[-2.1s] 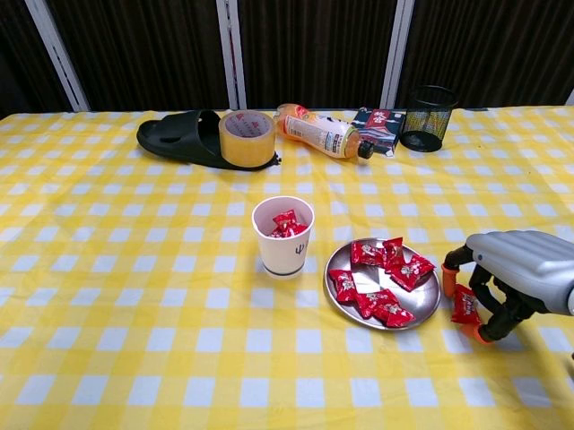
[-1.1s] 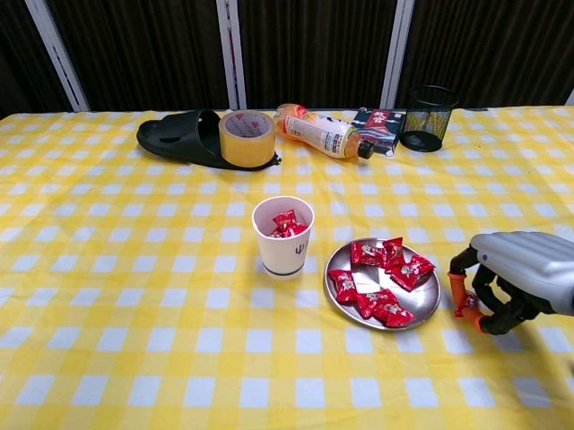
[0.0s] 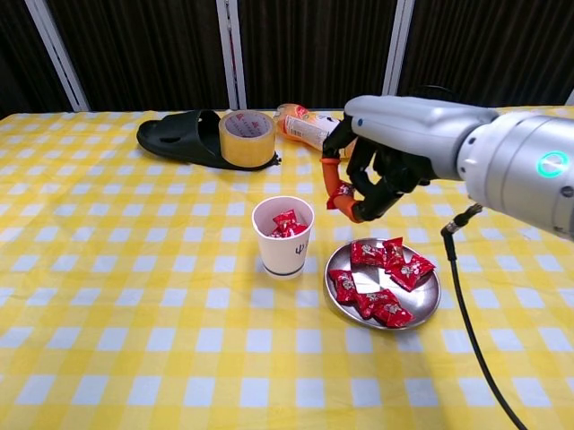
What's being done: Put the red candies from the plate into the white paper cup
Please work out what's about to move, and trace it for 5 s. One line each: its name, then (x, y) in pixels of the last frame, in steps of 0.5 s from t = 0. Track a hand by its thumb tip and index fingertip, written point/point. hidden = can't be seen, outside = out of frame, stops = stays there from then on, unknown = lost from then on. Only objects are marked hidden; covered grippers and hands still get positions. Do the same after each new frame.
red wrapped candy: (341, 195) (302, 209) (283, 210) (274, 224) stops
red wrapped candy: (393, 314) (393, 314) (393, 314) (393, 314) (393, 314) (393, 314) (393, 314) (393, 314) (396, 314) (401, 314) (405, 282)
robot hand with orange fingertips: (335, 200)/(334, 194) (297, 214)/(296, 208) (277, 211)/(277, 205) (279, 219)/(271, 199) (349, 218)/(334, 193) (415, 280)/(385, 239) (411, 324)/(380, 275) (400, 326)/(380, 293) (398, 329)/(383, 301) (398, 327)/(390, 306) (403, 294)/(396, 277)

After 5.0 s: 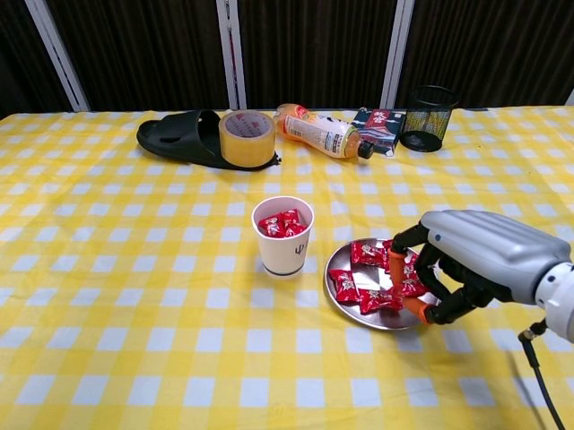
red wrapped candy: (407, 289) (377, 192) (320, 192) (287, 207) (284, 211) (282, 221) stops
robot hand with orange fingertips: (404, 301)/(397, 284) (373, 203)/(368, 187) (316, 202)/(311, 187) (285, 216)/(280, 198) (287, 213)/(271, 175) (312, 210)/(292, 167) (349, 222)/(324, 175) (392, 294)/(362, 236) (376, 299)/(353, 244) (368, 310)/(349, 265) (364, 310)/(357, 285)

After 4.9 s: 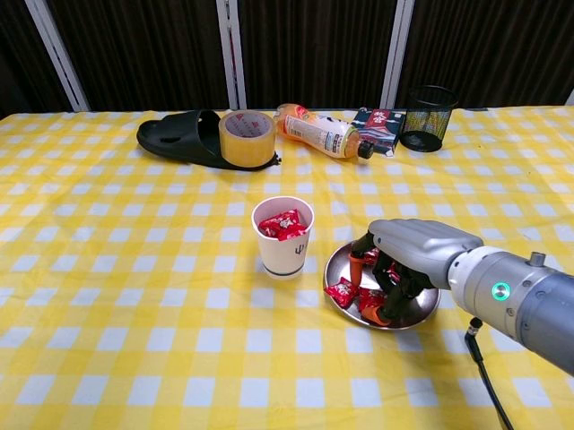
red wrapped candy: (378, 301) (382, 299) (386, 298) (392, 297) (395, 300) (390, 273) (370, 211) (306, 197) (291, 206) (284, 212) (286, 212)
robot hand with orange fingertips: (363, 311)/(356, 284) (367, 304)/(364, 291) (371, 300)/(370, 288) (386, 302)/(380, 286) (388, 300)/(386, 292) (383, 273)/(381, 268) (362, 207)/(361, 202) (298, 194)/(298, 189) (284, 204)/(285, 199) (282, 203)/(274, 197) (305, 191)/(292, 178)

